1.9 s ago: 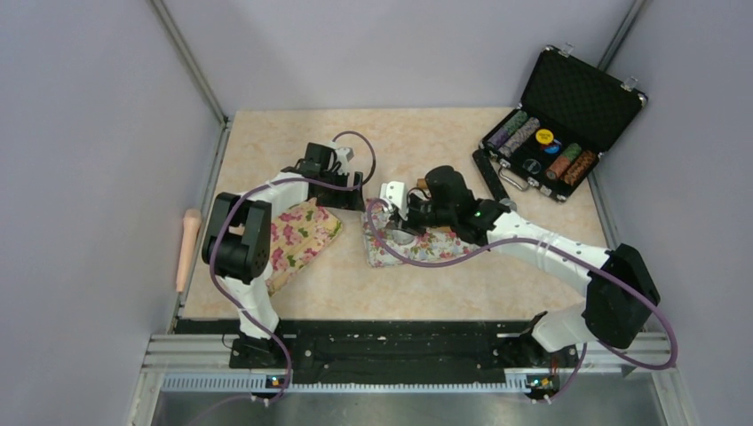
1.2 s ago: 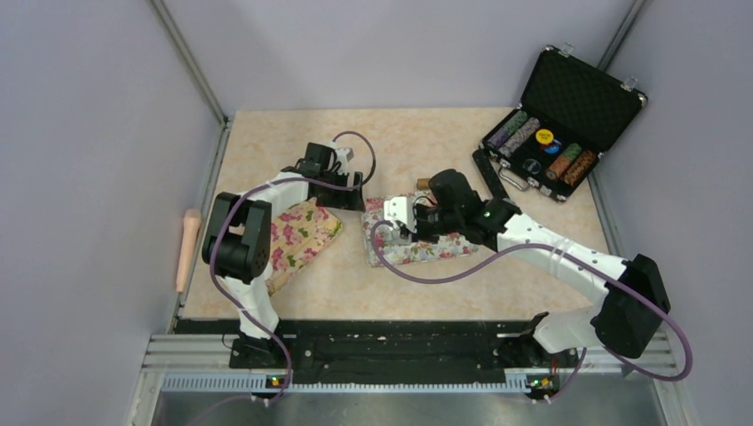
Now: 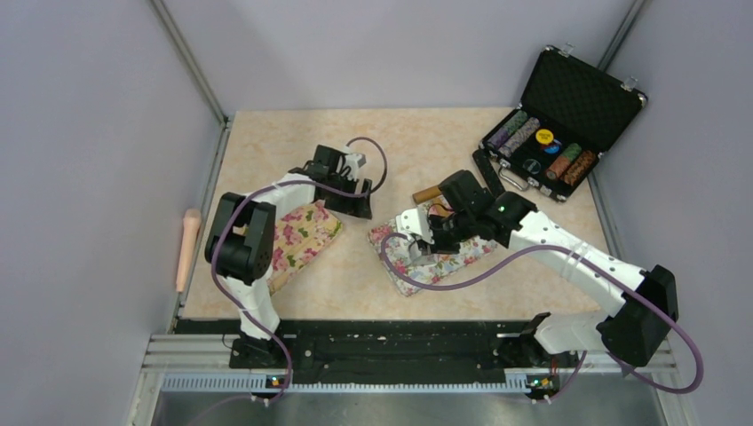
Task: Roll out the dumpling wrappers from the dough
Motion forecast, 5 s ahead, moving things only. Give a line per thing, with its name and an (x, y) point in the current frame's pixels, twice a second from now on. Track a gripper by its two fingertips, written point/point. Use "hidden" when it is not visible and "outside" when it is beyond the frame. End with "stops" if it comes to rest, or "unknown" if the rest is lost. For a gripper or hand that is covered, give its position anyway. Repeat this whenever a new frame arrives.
metal scraper with red-brown handle: hidden hidden hidden hidden hidden (413, 202) (403, 204) (398, 201) (394, 199) (396, 205) (398, 211)
robot's right gripper: (423, 251)/(423, 246) (424, 250)/(423, 246) (429, 252)/(428, 247) (435, 231)/(435, 226) (436, 240)/(436, 235) (424, 197)/(425, 193) (404, 189)/(405, 186) (401, 186)/(403, 183) (397, 186)/(399, 183) (397, 191)/(398, 188) (398, 194)/(400, 191)

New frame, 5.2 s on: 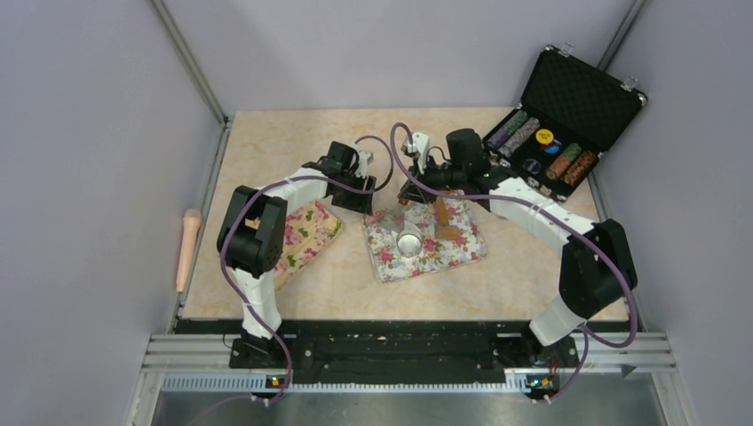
white floral board: (426, 239) (433, 224) stops
metal ring cutter: (409, 244) (417, 228) (418, 225) (418, 225) (418, 225) (416, 221) (414, 219) (408, 210) (392, 181) (390, 173) (386, 180)
wooden double-ended roller: (442, 211) (447, 196) (445, 191) stops
metal scraper with red-brown handle: (399, 212) (411, 199) (425, 179) (436, 181) (465, 193) (474, 187) (473, 188) (469, 193) (467, 195) (458, 196) (450, 198)
white dough offcut: (407, 235) (415, 214) (418, 186) stops
soft white dough wrapper: (409, 245) (416, 229) stops
robot's left gripper: (353, 209)/(370, 213) (354, 208)/(372, 212) (355, 208)/(372, 212) (354, 209)/(375, 214) (393, 195)/(411, 209) (393, 207)/(408, 217) (406, 215)/(406, 215) (404, 206)/(404, 206) (386, 177)/(386, 177) (380, 171)/(380, 171) (366, 171)/(385, 175)
robot's right gripper: (400, 194)/(401, 191) (414, 182)/(416, 179) (432, 168)/(434, 164) (433, 167)/(436, 164) (473, 179)/(476, 177) (486, 171)/(489, 168) (486, 174)/(489, 171) (481, 176)/(484, 174) (479, 178)/(482, 176) (472, 178)/(474, 177) (458, 173)/(461, 172)

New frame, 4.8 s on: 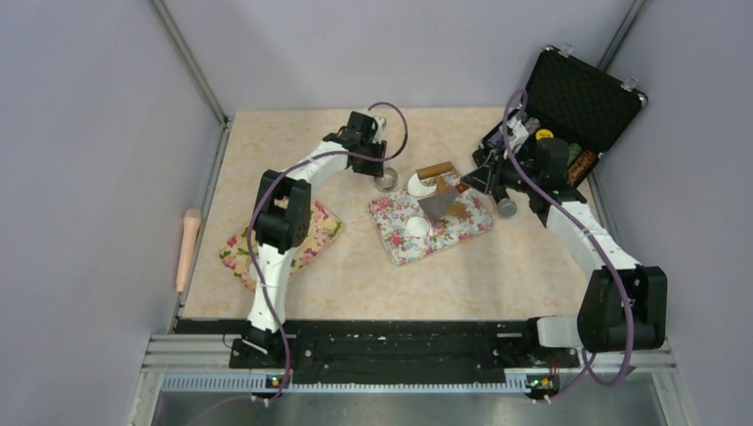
metal scraper with red-brown handle: (448, 198) (452, 199) (453, 198) (448, 200) (443, 201) (441, 204) (440, 205) (438, 204) (435, 204) (432, 204) (404, 195)
soft white dough wrapper: (416, 226) (416, 226) (416, 226) (414, 226) (413, 226) (413, 226) (413, 226) (412, 225) (411, 226) (408, 225) (385, 216)
robot's left gripper: (372, 174)/(382, 175) (363, 171)/(382, 176) (360, 197)/(376, 204) (367, 201)/(371, 203) (370, 203)/(370, 203) (370, 203)/(370, 203) (370, 203)/(370, 203) (370, 203)/(370, 203) (370, 203)/(370, 203) (372, 204)/(375, 205) (333, 170)/(359, 179)
robot's right gripper: (462, 178)/(464, 177) (460, 174)/(463, 174) (464, 181)/(467, 181) (458, 178)/(461, 179) (454, 180)/(456, 180) (451, 183)/(453, 183) (448, 184)/(450, 184) (444, 184)/(446, 184) (441, 185)/(443, 185) (439, 185)/(441, 186) (426, 171)/(428, 171)

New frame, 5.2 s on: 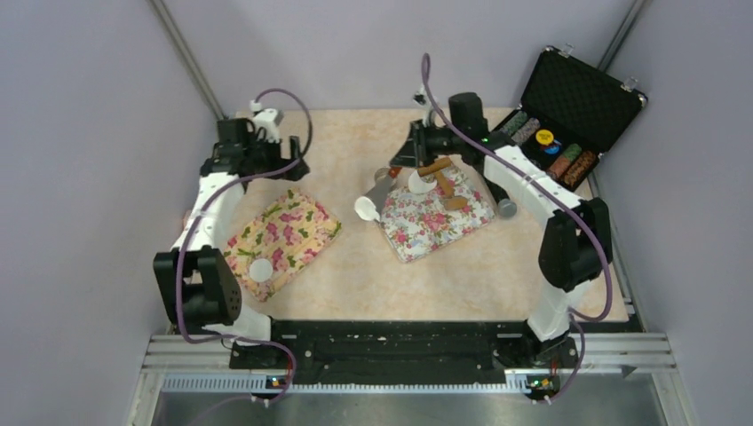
yellow floral board: (282, 244) (282, 244) (281, 244) (281, 244) (280, 245) (280, 245) (277, 247) (272, 252) stops
metal scraper with red-brown handle: (382, 188) (318, 206) hidden hidden hidden hidden hidden hidden hidden hidden hidden
soft white dough wrapper: (367, 209) (317, 220) hidden hidden hidden hidden hidden hidden hidden hidden hidden
flat round white wrapper: (260, 269) (260, 269) (260, 270) (259, 270) (259, 271) (259, 271) (256, 273) (251, 278) (249, 279) stops
robot's left gripper: (281, 165)/(309, 169) (195, 227)/(225, 215) (208, 243)/(232, 227) stops
robot's right gripper: (390, 163)/(392, 162) (309, 192)/(311, 189) (301, 202)/(302, 198) (299, 198)/(301, 194) (294, 209)/(295, 205) (291, 220)/(293, 216) (289, 225)/(290, 221) (287, 230)/(288, 225) (286, 223)/(288, 219) (289, 228)/(290, 224) (284, 234)/(286, 230)

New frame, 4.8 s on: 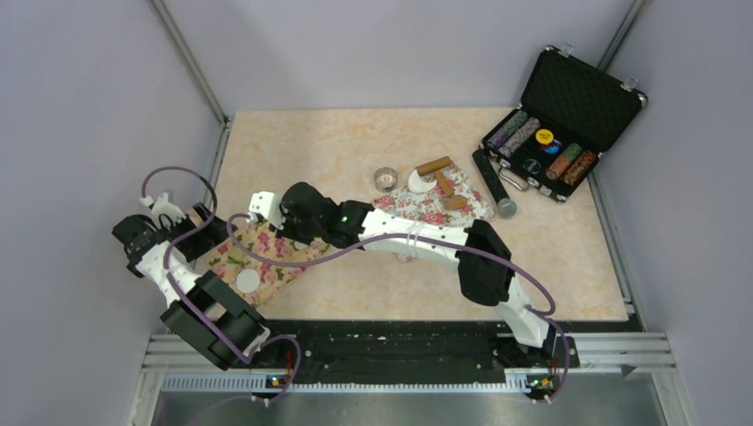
metal scraper with red-brown handle: hidden hidden (314, 209) (304, 226) (297, 238) (298, 243) (297, 239) (300, 234) (321, 210) (323, 203) (379, 194)
soft white dough wrapper: hidden hidden (313, 228) (306, 240) (298, 256) (299, 266) (295, 264) (294, 261) (296, 247) (302, 242) (302, 241)
robot's left gripper: (212, 241)/(235, 226) (213, 241)/(235, 226) (215, 240)/(237, 225) (216, 239)/(237, 225) (216, 239)/(237, 225) (221, 237)/(247, 225) (219, 223)/(247, 215) (229, 223)/(256, 217) (237, 224)/(264, 220) (241, 226)/(268, 222) (243, 206)/(272, 205)
robot's right gripper: (287, 232)/(288, 228) (287, 231)/(288, 227) (307, 193)/(309, 190) (286, 220)/(288, 216) (286, 227)/(287, 223) (290, 227)/(292, 224) (299, 232)/(301, 229) (290, 209)/(292, 207) (325, 187)/(327, 187) (326, 179)/(328, 178) (365, 176)/(367, 172)

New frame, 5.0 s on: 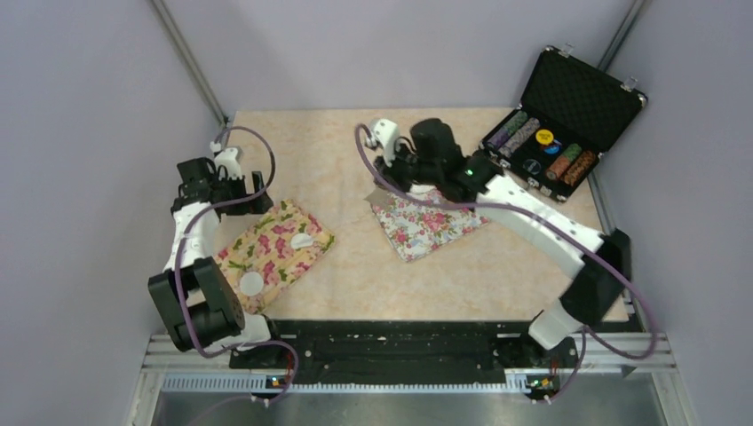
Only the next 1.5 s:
metal scraper with red-brown handle: (384, 193) hidden hidden (469, 274)
robot's left gripper: (243, 204)/(272, 203) (247, 200)/(277, 201) (250, 204)/(279, 206) (206, 222)/(237, 215)
robot's right gripper: (376, 178)/(378, 174) (478, 219)/(480, 215) (478, 270)/(488, 235) (461, 259)/(477, 220)

